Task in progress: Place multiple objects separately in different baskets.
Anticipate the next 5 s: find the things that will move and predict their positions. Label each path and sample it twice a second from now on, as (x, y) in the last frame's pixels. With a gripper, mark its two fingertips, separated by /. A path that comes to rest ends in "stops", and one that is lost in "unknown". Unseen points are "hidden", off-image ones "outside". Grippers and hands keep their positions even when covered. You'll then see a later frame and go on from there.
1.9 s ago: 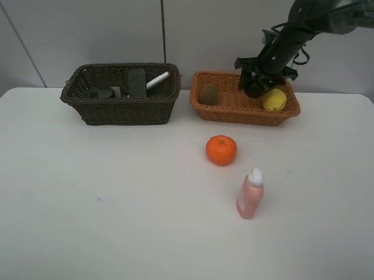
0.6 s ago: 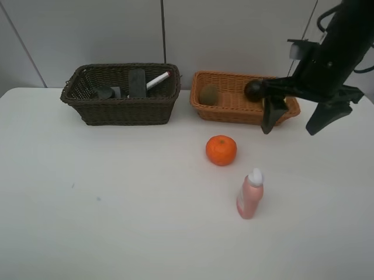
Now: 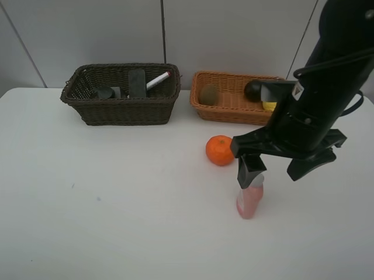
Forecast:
pink bottle with white cap: (250, 195) (250, 195) (250, 195) (247, 166) (231, 125) (179, 68) (164, 89) (145, 92) (136, 93) stops
black robot gripper: (243, 188)/(293, 180) (235, 192)/(279, 181) (239, 204)/(273, 194) (237, 173)/(267, 162) (221, 129)/(247, 120) (171, 69)/(192, 65) (158, 86)/(179, 84) (161, 79)/(193, 76) (180, 100)/(216, 92) (218, 157)/(250, 142) (212, 157)/(244, 145)

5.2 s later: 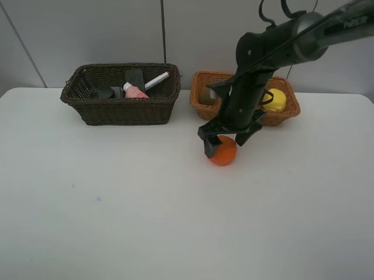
orange fruit: (221, 150) (222, 150) (225, 141) (237, 104) (247, 92) (243, 99) (240, 100) (246, 103) stops
black robot gripper: (209, 157)/(240, 146) (207, 163)/(237, 150) (211, 154)/(240, 141) (219, 115)/(252, 104) (231, 93)/(261, 92) (273, 89)/(309, 91) (328, 82)/(372, 87) outside outside outside outside

